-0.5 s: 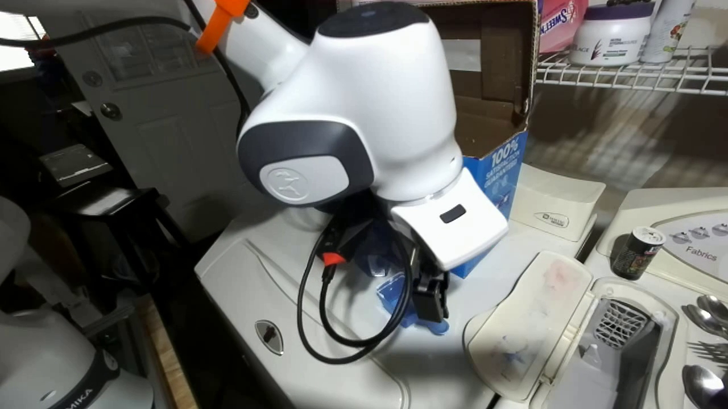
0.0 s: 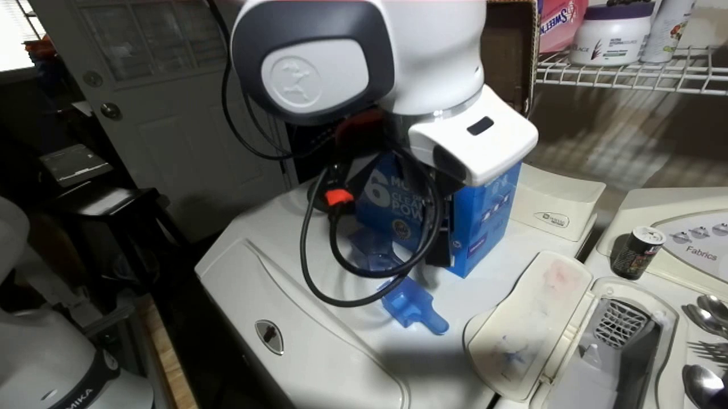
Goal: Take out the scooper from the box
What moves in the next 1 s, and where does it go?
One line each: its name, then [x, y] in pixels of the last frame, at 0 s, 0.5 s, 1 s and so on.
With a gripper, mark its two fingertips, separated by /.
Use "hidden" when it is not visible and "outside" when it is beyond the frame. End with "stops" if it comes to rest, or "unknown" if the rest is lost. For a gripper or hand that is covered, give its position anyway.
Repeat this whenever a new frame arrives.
gripper: [441, 264]/[445, 213] [422, 214]/[412, 168] [425, 191]/[403, 153]

